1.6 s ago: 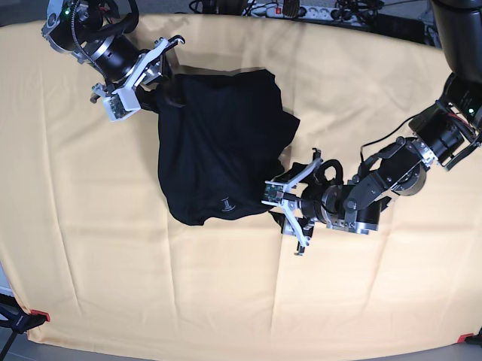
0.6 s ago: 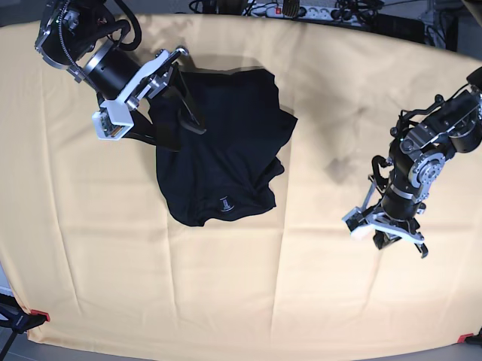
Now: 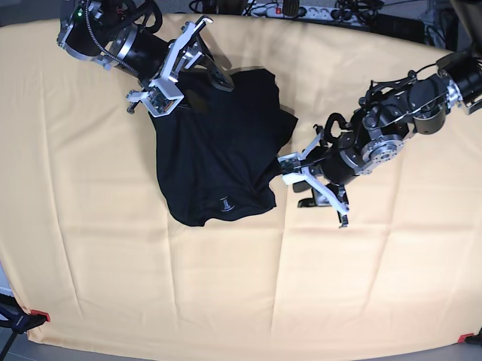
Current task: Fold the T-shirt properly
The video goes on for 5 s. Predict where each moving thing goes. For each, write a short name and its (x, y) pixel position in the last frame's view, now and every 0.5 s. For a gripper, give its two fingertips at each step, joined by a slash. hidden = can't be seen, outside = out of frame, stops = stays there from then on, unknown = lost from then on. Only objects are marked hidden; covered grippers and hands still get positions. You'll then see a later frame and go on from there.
robot's left gripper: (289, 202)/(285, 185) (268, 215)/(261, 188) (271, 223)/(271, 223) (308, 234)/(307, 234) (289, 235)/(289, 234) (288, 242)/(274, 220) (290, 242)/(263, 229) (276, 210)/(251, 201) (297, 212)/(271, 206) (292, 221)/(266, 214) (294, 215)/(271, 211)
robot's right gripper: (235, 87)/(214, 109) (233, 82)/(213, 104) (233, 82)/(212, 104) (233, 82)/(213, 104) (233, 82)/(213, 104) (231, 83)/(210, 104) (231, 66)/(211, 86) stops

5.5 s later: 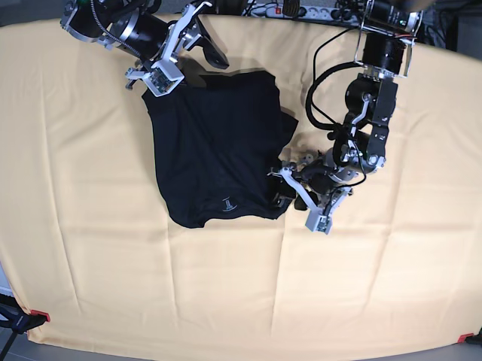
robot's left gripper: (286, 210)/(263, 203) (270, 202)/(263, 199) (270, 237)/(268, 237) (227, 203)/(221, 196) (273, 242)/(251, 229) (246, 203)/(246, 203) (263, 192)/(262, 192) (250, 203)/(250, 203) (234, 145)/(234, 144) (243, 128)/(243, 128) (253, 141)/(253, 140)
robot's right gripper: (230, 64)/(210, 85) (230, 64)/(210, 85) (230, 64)/(210, 85) (231, 65)/(210, 85) (224, 102)/(202, 123) (197, 141)/(196, 142) (183, 130)/(182, 131) (183, 131)/(182, 132) (191, 157)/(190, 158) (176, 161)/(175, 162) (166, 174)/(165, 174)

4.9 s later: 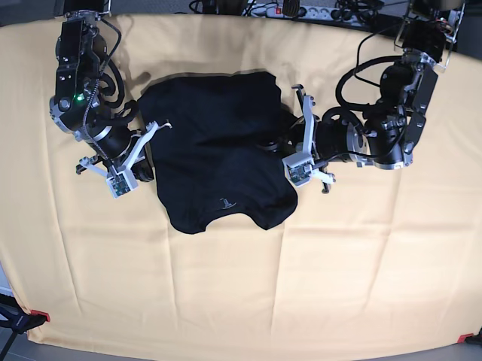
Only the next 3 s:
robot's left gripper: (250, 138)/(250, 138) (289, 107)/(289, 107) (325, 57)/(325, 56) outside outside outside (313, 5)/(312, 5)
robot's right gripper: (155, 179)/(154, 180) (184, 119)/(183, 120) (141, 41)/(140, 42) outside outside outside outside

